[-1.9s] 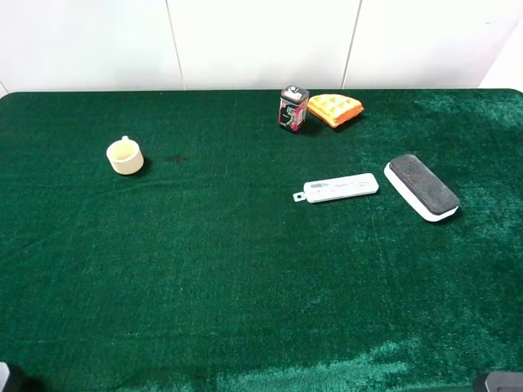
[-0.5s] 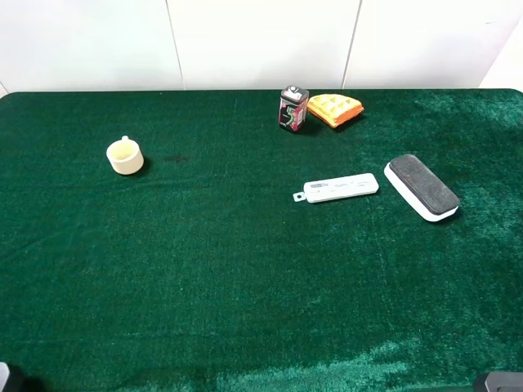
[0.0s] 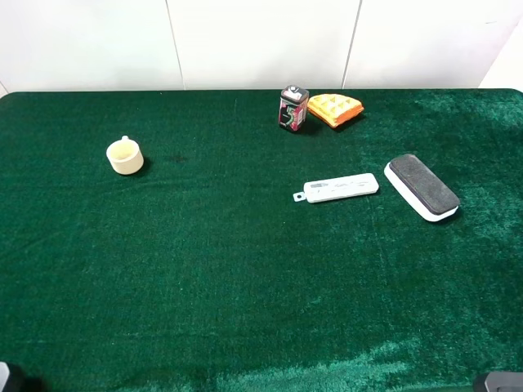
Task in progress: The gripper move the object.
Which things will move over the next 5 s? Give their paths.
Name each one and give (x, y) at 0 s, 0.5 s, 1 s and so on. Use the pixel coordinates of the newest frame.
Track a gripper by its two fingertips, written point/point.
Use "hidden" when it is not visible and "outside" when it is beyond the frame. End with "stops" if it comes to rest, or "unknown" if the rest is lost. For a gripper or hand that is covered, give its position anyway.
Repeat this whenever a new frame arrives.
black and white board eraser: (422, 188) (422, 188) (422, 188) (422, 188) (422, 188) (422, 188) (422, 188) (422, 188) (418, 189) (417, 188) (426, 166)
black robot gripper: outside (467, 136)/(521, 118) (445, 148)/(502, 130) (412, 165)/(469, 147) (401, 180)/(456, 163) (396, 185)/(449, 166) (392, 197)/(443, 178) (391, 204)/(440, 182) (398, 204)/(433, 187) (400, 203)/(433, 187) (407, 182)/(442, 166)

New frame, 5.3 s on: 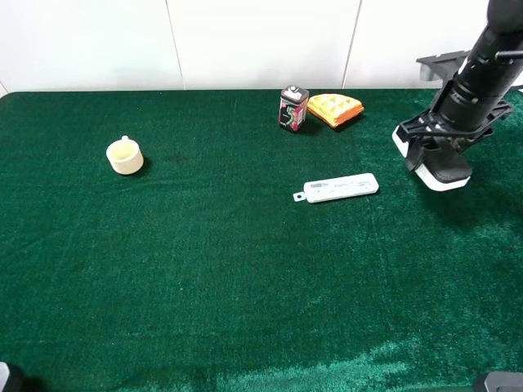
black and white board eraser: (431, 154) (399, 157) (367, 159) (317, 136) (250, 100) (200, 102) (179, 116) (171, 127) (173, 143) (177, 152) (179, 155)
black robot gripper: (410, 170)/(448, 154) (376, 173)/(417, 156) (343, 176)/(385, 158) (294, 155)/(339, 134) (228, 123)/(275, 101) (179, 123)/(224, 106) (159, 131)/(201, 117) (149, 138)/(190, 128) (152, 151)/(192, 143) (157, 160)/(196, 152) (155, 163)/(200, 153)

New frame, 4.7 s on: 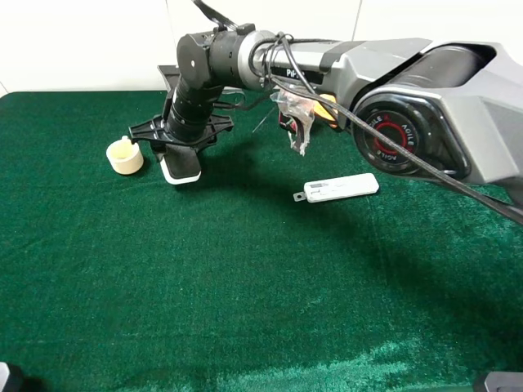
black robot gripper: (158, 162)/(197, 154) (154, 163)/(201, 153) (153, 159)/(208, 147) (161, 139)/(223, 122) (159, 87)/(233, 70) (232, 85)/(307, 57) (332, 124)/(408, 77) outside outside outside outside

